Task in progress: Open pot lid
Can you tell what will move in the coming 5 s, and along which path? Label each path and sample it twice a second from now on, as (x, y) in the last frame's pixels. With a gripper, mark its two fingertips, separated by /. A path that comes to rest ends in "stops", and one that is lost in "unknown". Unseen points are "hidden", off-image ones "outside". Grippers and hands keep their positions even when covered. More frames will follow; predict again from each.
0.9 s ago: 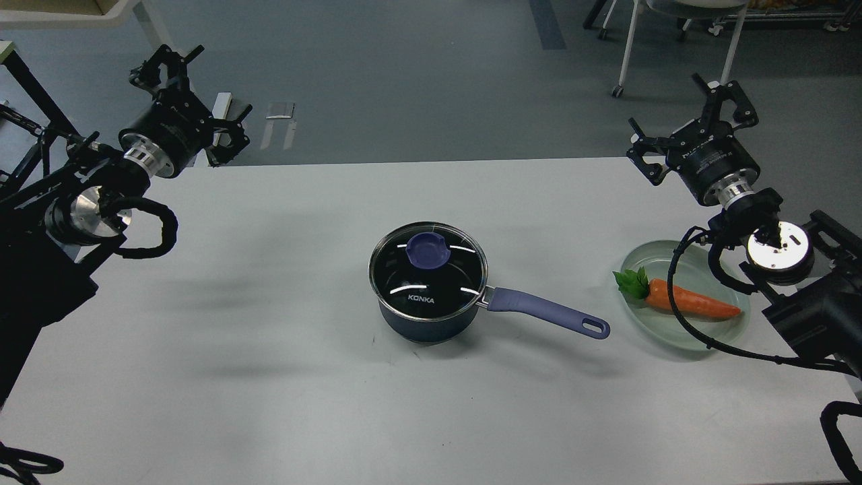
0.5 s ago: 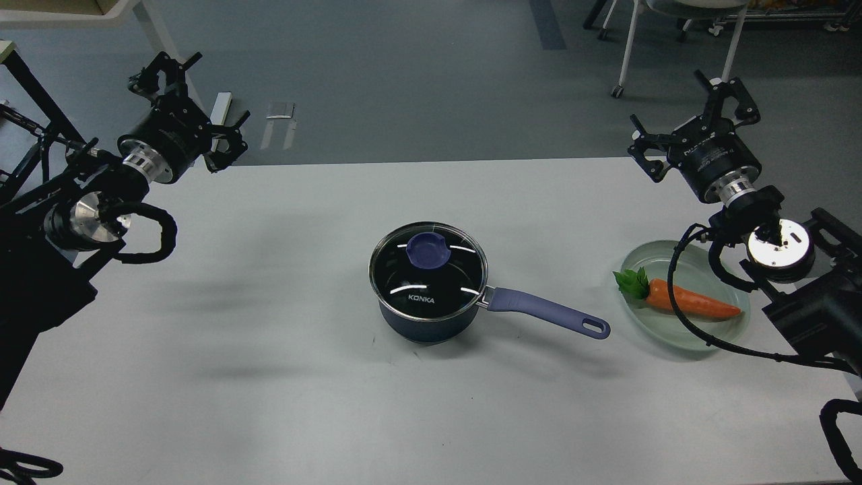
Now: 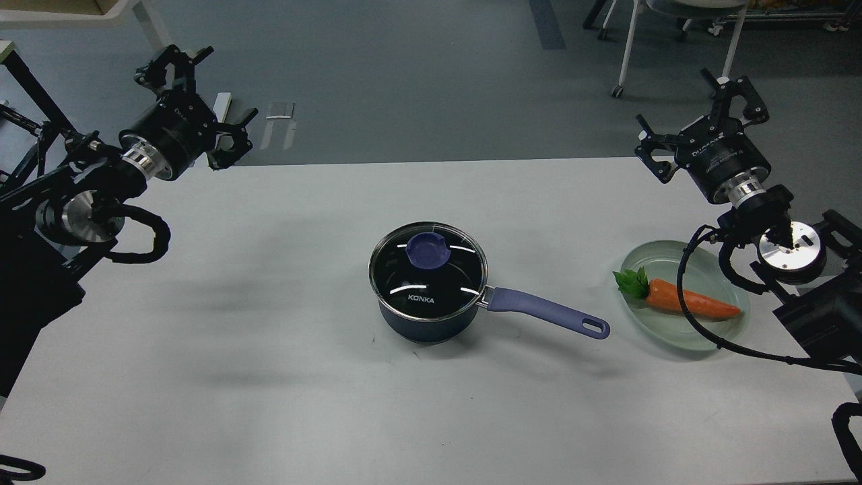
robot's left gripper: (211, 50)/(252, 104) (240, 48)/(267, 107) (250, 62)/(268, 119) (341, 78)/(332, 125) (407, 135)/(377, 157) (420, 156)/(386, 167) (433, 192)/(395, 185) (448, 252)/(415, 216) (462, 282)/(434, 238) (450, 254)/(419, 215) (452, 262)/(421, 222)
robot's right gripper: (703, 68)/(641, 110) (692, 0)/(661, 68) (540, 177)/(581, 165) (520, 312)/(547, 268) (538, 324)/(557, 291) (537, 322)/(548, 302) (539, 318)/(545, 307) (535, 323)/(541, 312) (531, 324)/(536, 313) (531, 329)/(537, 318) (533, 333)/(539, 321)

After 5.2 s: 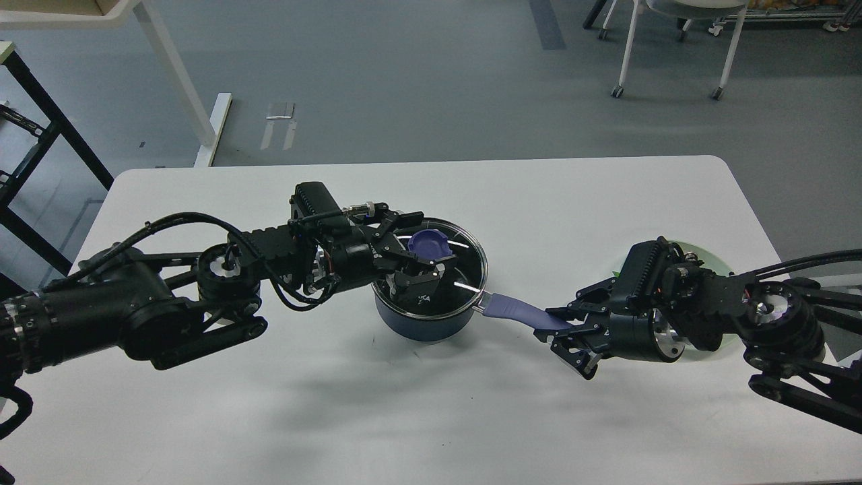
glass lid with blue knob: (430, 268) (429, 273) (421, 270) (368, 248) (227, 295) (207, 312) (211, 312) stops
robot's left gripper: (456, 264)/(425, 223) (453, 277)/(425, 239) (449, 267)/(436, 248) (373, 212)/(361, 195) (246, 294)/(232, 279) (228, 301)/(205, 280) (232, 304)/(200, 274) (221, 208)/(176, 195) (198, 97)/(170, 124) (225, 44)/(223, 93) (210, 77)/(241, 128)
robot's right gripper: (536, 331)/(541, 320) (529, 338)/(535, 326) (535, 338)/(540, 327) (541, 337)/(546, 325) (540, 331)/(546, 320) (547, 333)/(553, 322) (547, 334)/(554, 319) (533, 331)/(560, 281) (546, 124)/(587, 113) outside/(719, 39) (742, 43)/(680, 90)

